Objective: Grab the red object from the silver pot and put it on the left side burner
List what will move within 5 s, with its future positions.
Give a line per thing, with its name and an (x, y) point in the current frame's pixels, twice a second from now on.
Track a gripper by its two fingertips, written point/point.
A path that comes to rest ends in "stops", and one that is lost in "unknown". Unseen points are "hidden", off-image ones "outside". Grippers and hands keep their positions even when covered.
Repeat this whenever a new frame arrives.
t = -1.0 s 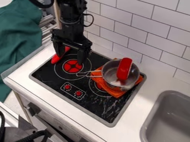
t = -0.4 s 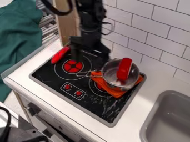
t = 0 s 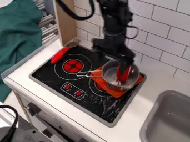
red and white toy sushi: (124, 69) (125, 69) (125, 70) (124, 69) (123, 59) (111, 52) (93, 47) (76, 45) (67, 52) (67, 56) (69, 56)
black robot gripper: (99, 62)/(123, 71) (115, 66)/(137, 73) (115, 70)/(135, 78) (114, 71)/(132, 78) (114, 63)/(129, 68) (103, 56)/(117, 61) (85, 51)/(99, 55) (69, 48)/(83, 52) (60, 56)/(73, 60) (60, 59)/(73, 64) (59, 58)/(75, 63)

